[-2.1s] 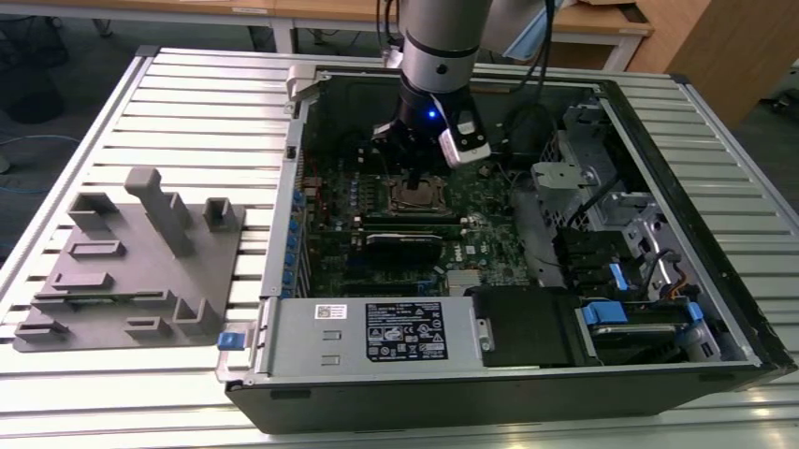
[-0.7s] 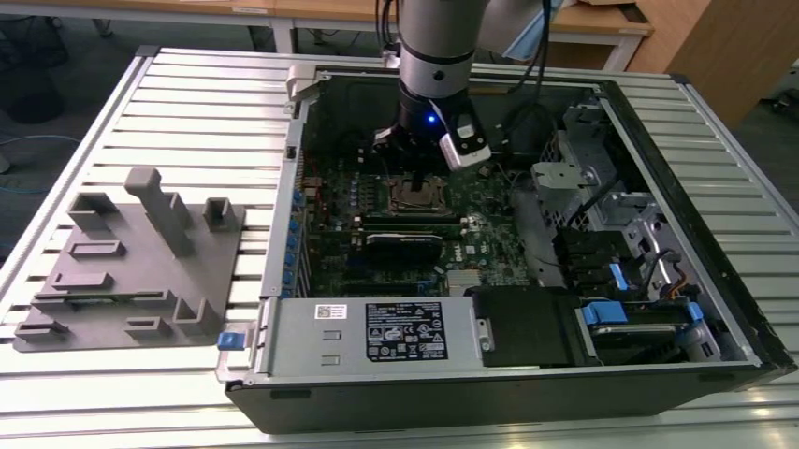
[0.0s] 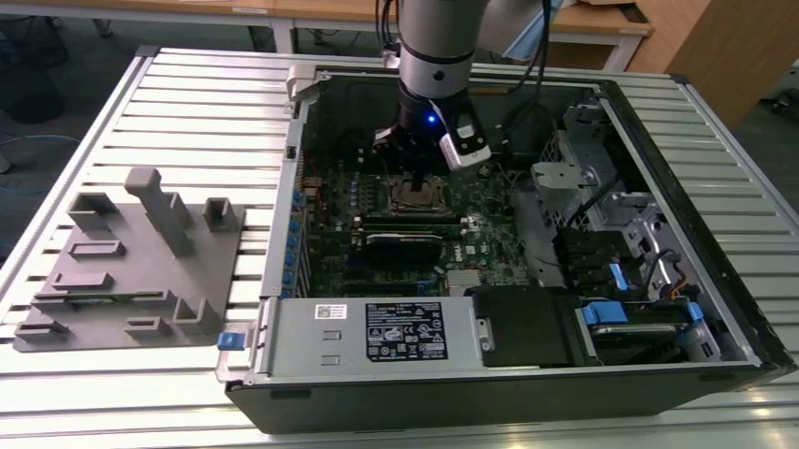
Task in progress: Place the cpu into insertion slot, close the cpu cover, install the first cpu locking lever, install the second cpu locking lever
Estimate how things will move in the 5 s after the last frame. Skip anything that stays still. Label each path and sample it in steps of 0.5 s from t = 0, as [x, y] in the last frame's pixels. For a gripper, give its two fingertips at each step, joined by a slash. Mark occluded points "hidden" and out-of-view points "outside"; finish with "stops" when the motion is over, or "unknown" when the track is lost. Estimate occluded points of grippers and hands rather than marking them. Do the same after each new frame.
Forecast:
gripper: [416, 195]/[416, 195] [416, 195]/[416, 195] [416, 195]/[415, 195] [415, 195]/[415, 195] [415, 195]/[415, 195] [409, 195]/[409, 195] [404, 197]/[403, 197] [400, 198]/[400, 198] stops

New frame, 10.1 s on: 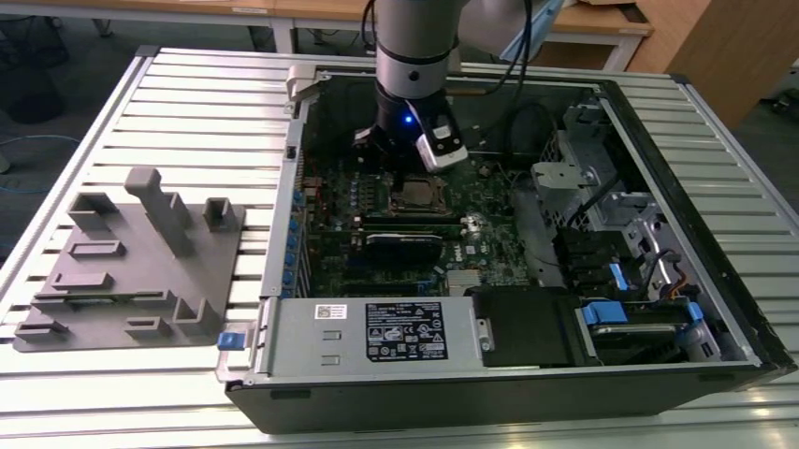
gripper: [399, 196]/[399, 196] [399, 195]/[399, 195] [405, 195]/[405, 195] [420, 195]/[420, 195] stops

